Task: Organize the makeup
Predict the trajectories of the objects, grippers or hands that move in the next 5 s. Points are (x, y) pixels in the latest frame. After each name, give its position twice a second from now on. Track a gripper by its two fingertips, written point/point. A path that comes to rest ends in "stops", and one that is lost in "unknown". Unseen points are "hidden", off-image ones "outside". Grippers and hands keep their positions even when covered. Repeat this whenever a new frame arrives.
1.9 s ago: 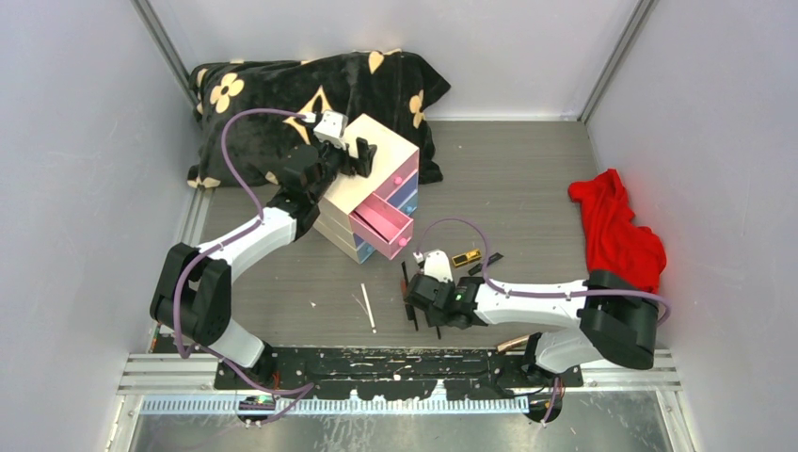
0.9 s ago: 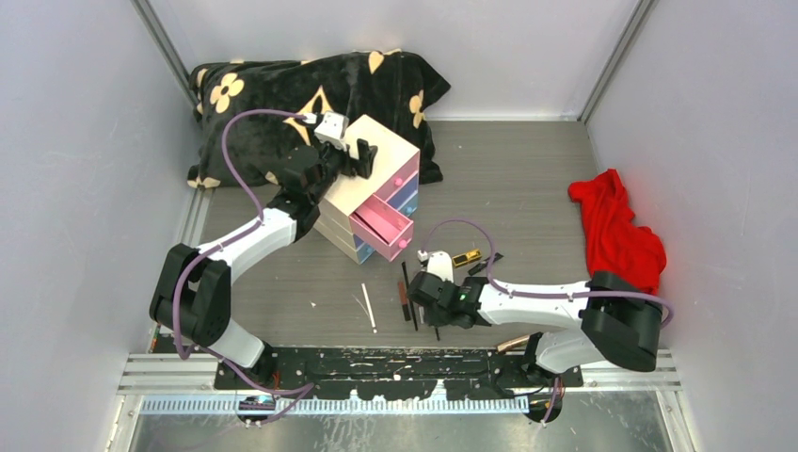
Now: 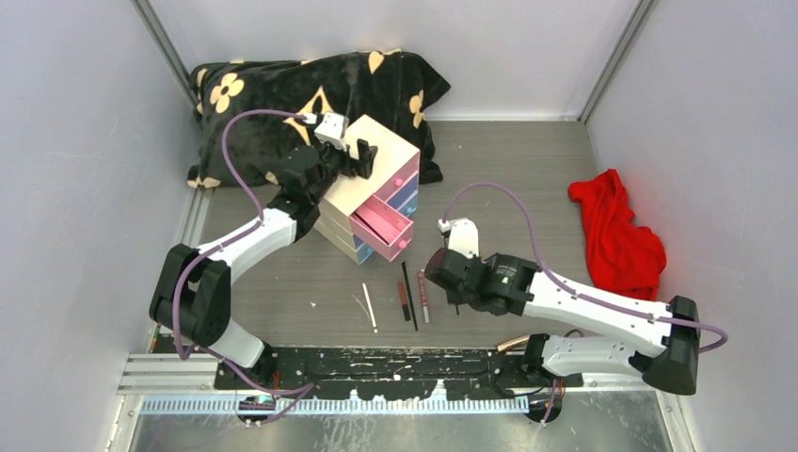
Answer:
thin black makeup brush: (450, 280) (430, 243) (402, 229) (396, 224) (392, 221) (388, 218) (382, 215) (371, 221) stops
robot's right gripper: (454, 285)/(454, 285) (434, 249)/(434, 249) (407, 237)/(407, 237) (400, 243)/(400, 243) (401, 246)/(401, 246) (393, 226)/(393, 226) (386, 223)/(386, 223) (380, 220)/(387, 219) (406, 216)/(413, 214) (456, 257)/(467, 253) (449, 282)/(457, 279)

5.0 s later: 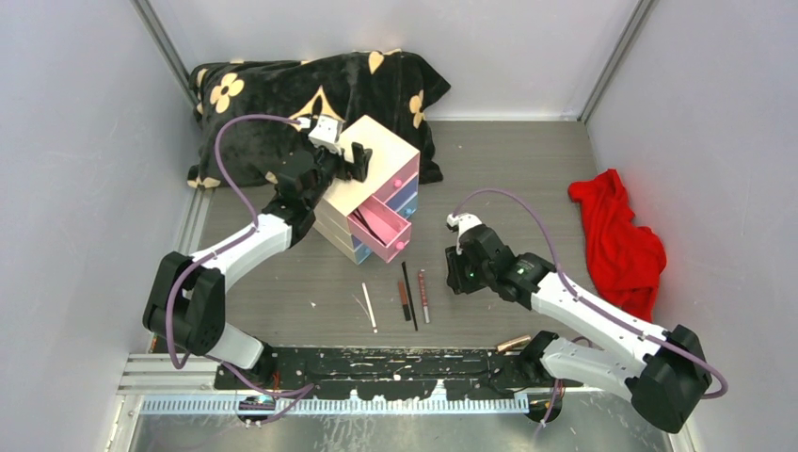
long black makeup pencil: (409, 296) (409, 296) (409, 296) (409, 296) (412, 293) (417, 292) (425, 295) (432, 280) (432, 254) (407, 247) (382, 245)
pink lip gloss tube with silver cap: (423, 296) (423, 296) (423, 296) (424, 296) (434, 295) hidden hidden (459, 291) stops
robot's right gripper: (448, 282)/(457, 279) (427, 282)/(434, 278) (412, 296)/(419, 292) (408, 298)/(416, 294) (407, 294)/(415, 291) (416, 292)/(420, 291) (425, 294)/(426, 294) (433, 278)/(433, 278) (437, 252)/(437, 252) (404, 248)/(405, 248) (382, 247)/(382, 247)

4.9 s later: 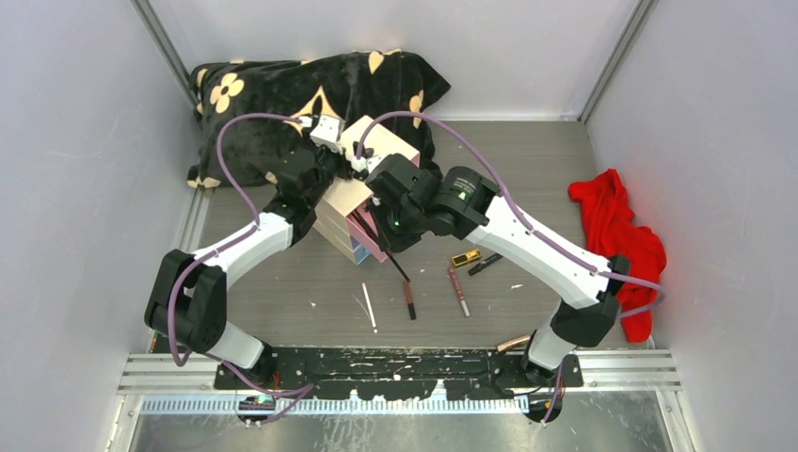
long black makeup pencil: (382, 246) (387, 239) (385, 235) (368, 221) stops
robot's right gripper: (383, 247)/(383, 247) (388, 238)/(389, 238) (388, 236)/(388, 236) (383, 220)/(383, 220) (385, 214)/(393, 210) (396, 232)/(399, 231) (391, 246)/(393, 244) (385, 250)/(387, 248) (379, 250)/(381, 249) (372, 239)/(375, 237) (374, 237)/(376, 236)

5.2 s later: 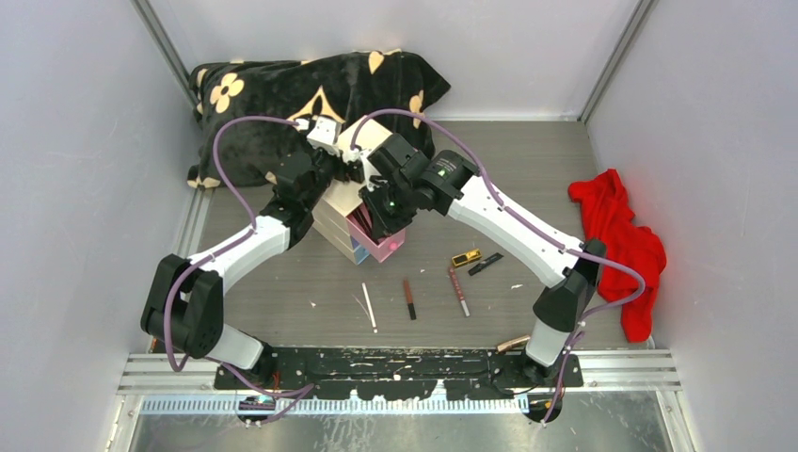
long black makeup pencil: (365, 218) (362, 218) (361, 218) (360, 218) (360, 218) (357, 216) (350, 210) hidden hidden hidden hidden
small pink drawer: (375, 226) (375, 226) (375, 226) (375, 226) (375, 226) (371, 223) (362, 213) (350, 202) stops
robot's right gripper: (375, 236)/(377, 235) (372, 229)/(376, 226) (389, 213)/(394, 210) (416, 245)/(419, 243) (399, 246)/(402, 244) (389, 243)/(392, 240) (378, 223)/(381, 221) (366, 211)/(369, 209) (361, 204)/(366, 199) (388, 223)/(401, 213) (399, 229)/(412, 218)

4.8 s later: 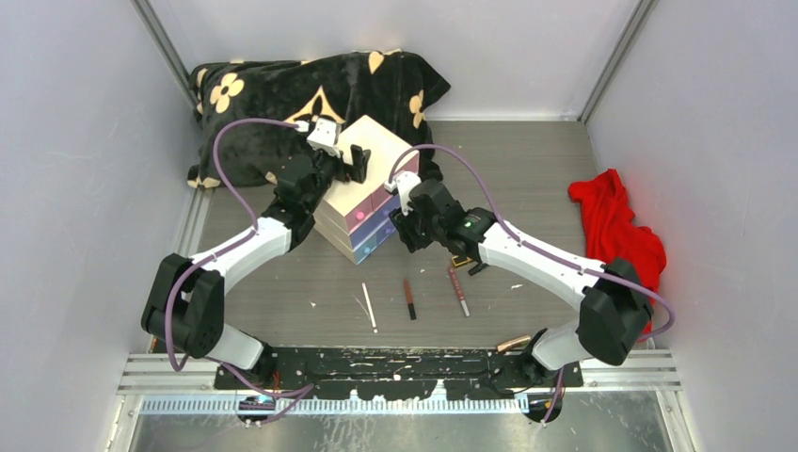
wide purple-blue drawer: (370, 201) (370, 201) (370, 201) (370, 201) (377, 207) (390, 217) (398, 223) stops
robot's right gripper: (402, 237)/(415, 227) (390, 228)/(402, 217) (383, 220)/(394, 210) (384, 214)/(389, 210) (393, 221)/(398, 217) (408, 230)/(413, 225) (423, 243)/(429, 239) (430, 245)/(443, 237) (451, 225)/(472, 221) (470, 262)/(490, 265) (482, 274)/(502, 282)

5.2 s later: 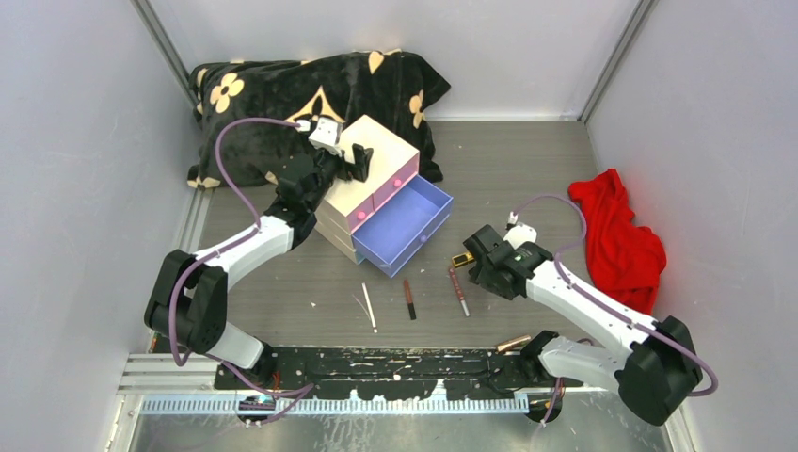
robot's right gripper: (481, 280)/(500, 288) (499, 280)/(516, 291) (507, 310)/(529, 319) (491, 288)/(513, 293) (503, 285)/(523, 297) (495, 301)/(515, 307) (489, 291)/(508, 299) (490, 272)/(508, 280) (484, 249)/(504, 254) stops

